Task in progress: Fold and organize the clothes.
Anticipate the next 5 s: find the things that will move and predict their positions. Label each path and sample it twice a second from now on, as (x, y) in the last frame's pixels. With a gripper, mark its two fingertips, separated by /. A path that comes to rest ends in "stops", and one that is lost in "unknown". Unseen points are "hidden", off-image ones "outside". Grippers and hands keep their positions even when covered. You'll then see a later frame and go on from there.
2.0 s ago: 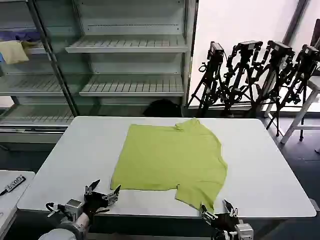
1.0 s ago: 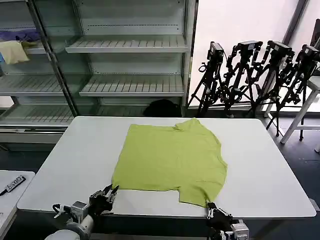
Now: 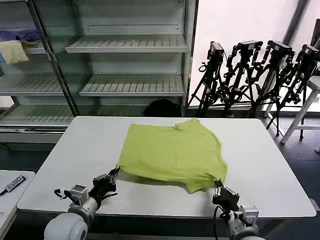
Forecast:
green T-shirt: (173, 155) (172, 147) stops
robot's left gripper: (119, 164)/(119, 164) (119, 150)/(119, 150) (121, 148)/(121, 148) (114, 149)/(130, 152) (112, 148)/(128, 151) (110, 154)/(126, 156) (109, 156)/(125, 159) (110, 156)/(126, 159) stops
robot's right gripper: (214, 166)/(214, 166) (209, 153)/(209, 153) (206, 146)/(206, 146) (197, 145)/(213, 143) (204, 149)/(221, 148) (208, 153)/(225, 152) (208, 156)/(225, 154) (209, 156)/(227, 155) (211, 157)/(228, 156) (214, 159)/(231, 159) (215, 162)/(231, 162)

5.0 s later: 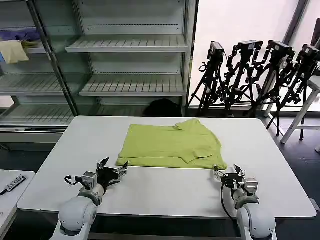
green T-shirt: (171, 146) (171, 146) (171, 147) (171, 147) (170, 149) (163, 156) (157, 164) (151, 170) stops
robot's left gripper: (111, 157)/(128, 160) (112, 158)/(128, 161) (123, 163)/(125, 163) (124, 163)/(124, 163) (120, 163)/(120, 163) (109, 172)/(109, 172) (96, 184)/(96, 184) (81, 187)/(100, 188) (75, 183)/(96, 184) (75, 165)/(95, 165) (91, 143)/(108, 145)
robot's right gripper: (215, 162)/(231, 162) (218, 162)/(224, 162) (218, 162)/(221, 161) (219, 162)/(219, 162) (215, 166)/(215, 166) (212, 180)/(212, 180) (206, 189)/(206, 189) (192, 192)/(211, 190) (202, 188)/(221, 186) (199, 165)/(218, 163) (185, 139)/(202, 137)

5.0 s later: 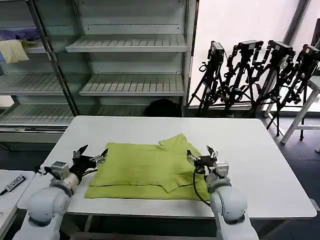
robot's left gripper: (91, 143)/(108, 145) (105, 136)/(119, 140) (104, 138)/(117, 141) (102, 140)/(116, 143) (106, 142)/(115, 144) (112, 142)/(112, 142) (113, 143)/(113, 143) (110, 139)/(110, 139) (105, 139)/(119, 142) (113, 143)/(113, 143) (112, 143)/(112, 143)
robot's right gripper: (185, 139)/(202, 137) (181, 133)/(195, 131) (178, 134)/(192, 132) (178, 135)/(192, 133) (183, 136)/(183, 136) (182, 137)/(182, 137) (180, 136)/(180, 136) (179, 134)/(179, 134) stops

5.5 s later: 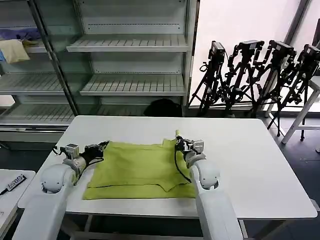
green T-shirt: (149, 170) (149, 173) (149, 176) (149, 178) stops
robot's left gripper: (108, 140)/(108, 140) (108, 148)/(108, 148) (106, 155)/(106, 155) (104, 160)/(104, 160) (103, 165)/(104, 165) (98, 163)/(113, 170) (92, 159)/(109, 164) (86, 171)/(104, 171) (89, 175)/(105, 173) (98, 176)/(103, 175) (103, 176)/(103, 176)
robot's right gripper: (175, 133)/(175, 133) (182, 143)/(182, 143) (185, 152)/(185, 152) (187, 158)/(187, 158) (188, 164)/(188, 164) (184, 167)/(201, 164) (193, 161)/(211, 158) (203, 146)/(222, 144) (204, 144)/(222, 143) (204, 145)/(223, 144) (205, 147)/(224, 146)

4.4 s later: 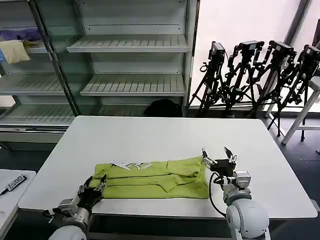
green T-shirt: (149, 179) (150, 179) (134, 177) (120, 173) (136, 173) (139, 175) (141, 175) (143, 176) stops
robot's left gripper: (95, 176)/(105, 174) (103, 176)/(103, 176) (89, 166)/(89, 166) (68, 148)/(68, 148) (124, 153)/(124, 153) (156, 159)/(156, 159) (158, 161)/(175, 169) (165, 169)/(181, 176) (166, 162)/(184, 169) (113, 151)/(131, 155) (107, 165)/(123, 167)
robot's right gripper: (204, 145)/(223, 144) (205, 147)/(223, 146) (207, 148)/(225, 147) (208, 152)/(226, 151) (209, 154)/(227, 153) (209, 154)/(227, 153) (210, 156)/(228, 155) (210, 156)/(228, 155) (210, 156)/(229, 155) (206, 155)/(225, 153) (206, 156)/(225, 154)

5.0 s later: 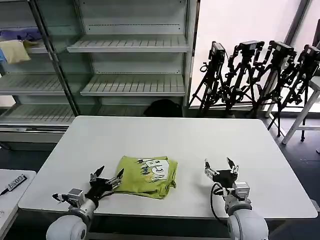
green T-shirt: (143, 176) (143, 176) (144, 176) (144, 176) (126, 168) (99, 152) (123, 158) (145, 164) (152, 167) stops
robot's left gripper: (107, 165)/(123, 167) (110, 168)/(126, 170) (122, 171)/(123, 171) (125, 172)/(125, 172) (108, 160)/(108, 160) (83, 135)/(84, 135) (134, 149)/(134, 149) (163, 154)/(177, 166) (167, 154)/(182, 165) (148, 137)/(165, 147) (114, 131)/(133, 137)
robot's right gripper: (206, 156)/(225, 154) (205, 156)/(224, 155) (205, 157)/(224, 155) (206, 157)/(225, 155) (207, 157)/(225, 155) (209, 158)/(227, 156) (212, 165)/(230, 163) (207, 164)/(225, 162) (192, 163)/(209, 162) (177, 164)/(193, 165) (172, 163)/(188, 164)

